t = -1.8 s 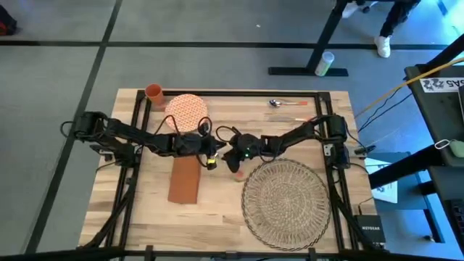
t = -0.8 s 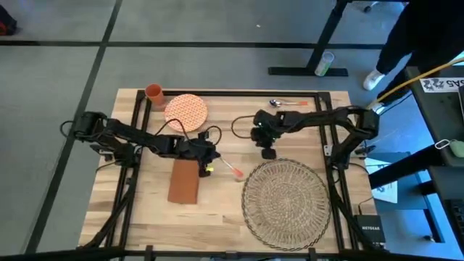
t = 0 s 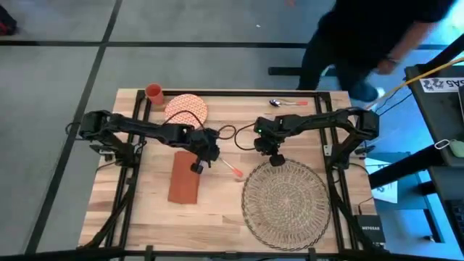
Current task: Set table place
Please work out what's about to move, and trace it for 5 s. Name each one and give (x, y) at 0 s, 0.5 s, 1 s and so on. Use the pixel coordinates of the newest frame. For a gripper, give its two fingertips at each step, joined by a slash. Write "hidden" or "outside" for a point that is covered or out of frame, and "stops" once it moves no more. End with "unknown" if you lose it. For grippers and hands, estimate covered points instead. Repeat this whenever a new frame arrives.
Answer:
fork with orange handle: (225, 162) (225, 162) (225, 162) (225, 162) (225, 162) (223, 163) (217, 173) (196, 179) (189, 181) (186, 182) (183, 183)
left gripper: (214, 160)/(218, 154) (217, 164)/(223, 157) (220, 166)/(226, 158) (222, 164)/(227, 160) (224, 163)/(226, 160) (222, 165)/(225, 163) (217, 175)/(219, 174) (196, 183)/(198, 183) (188, 185)/(191, 185) (185, 185)/(188, 185) (182, 186)/(185, 186)

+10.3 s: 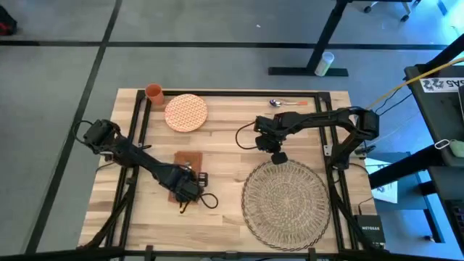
left gripper: (183, 185)/(186, 185) (181, 186)/(189, 184) (180, 186)/(191, 183) (179, 186)/(190, 183) (179, 187)/(190, 183) (179, 188)/(189, 183) (178, 186)/(188, 178) (177, 181)/(187, 171) (179, 179)/(188, 168) (183, 171)/(190, 159) (203, 171)/(208, 159)

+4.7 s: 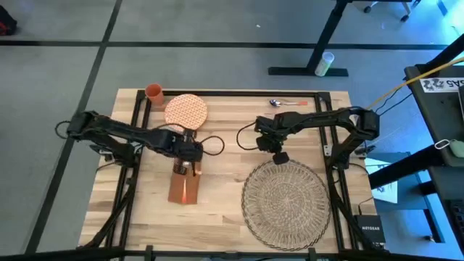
round woven placemat: (286, 204) (286, 204) (286, 204) (286, 204) (284, 204) (278, 200) (267, 194) (260, 191) (258, 190) (252, 188) (244, 184)
left gripper: (186, 166)/(191, 154) (215, 175)/(219, 162) (228, 181)/(232, 169) (240, 186)/(244, 175) (244, 187)/(247, 179) (240, 182)/(241, 180) (232, 180)/(232, 178) (229, 180)/(229, 177) (230, 181)/(230, 178) (224, 179)/(224, 176) (216, 175)/(216, 173)
right gripper: (260, 146)/(257, 138) (265, 154)/(262, 146) (268, 154)/(266, 146) (270, 154)/(268, 146) (271, 154)/(269, 146) (272, 154)/(270, 146) (273, 154)/(271, 146) stops

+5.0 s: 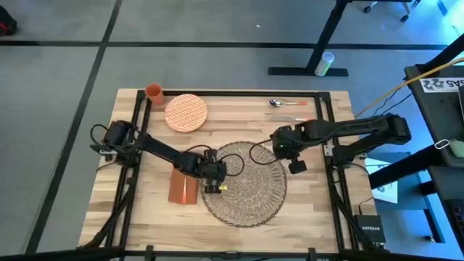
knife with orange handle: (289, 119) (289, 119) (289, 119) (289, 119) (289, 119) (289, 119) (289, 119) (289, 119) (289, 121) (282, 126) (269, 132)
left gripper: (216, 175)/(216, 173) (215, 173)/(215, 167) (233, 164)/(233, 159) (238, 159)/(238, 157) (233, 157)/(233, 155) (233, 158)/(233, 155) (233, 159)/(233, 157) (233, 160)/(233, 158) (233, 162)/(233, 160) (232, 166)/(232, 164) (232, 170)/(232, 168)
right gripper: (276, 154)/(274, 146) (276, 152)/(273, 144) (278, 128)/(278, 120) (286, 120)/(285, 113) (291, 121)/(291, 113) (293, 121)/(293, 114) (292, 121)/(293, 116) (291, 120)/(292, 117) (290, 122)/(291, 119) (285, 127)/(286, 125) (276, 134)/(277, 132)

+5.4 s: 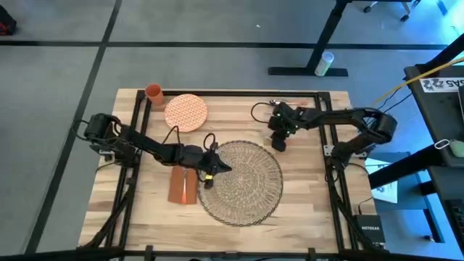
knife with orange handle: (264, 136) (262, 138) (262, 138) (263, 135) (262, 134) (258, 134) (257, 135) (257, 135) (263, 138) (270, 142) (274, 145)
right gripper: (273, 138)/(274, 134) (280, 143)/(281, 136) (281, 143)/(283, 137) (282, 143)/(283, 138) (280, 144)/(281, 139) (276, 144)/(278, 141) (275, 144)/(277, 140) stops

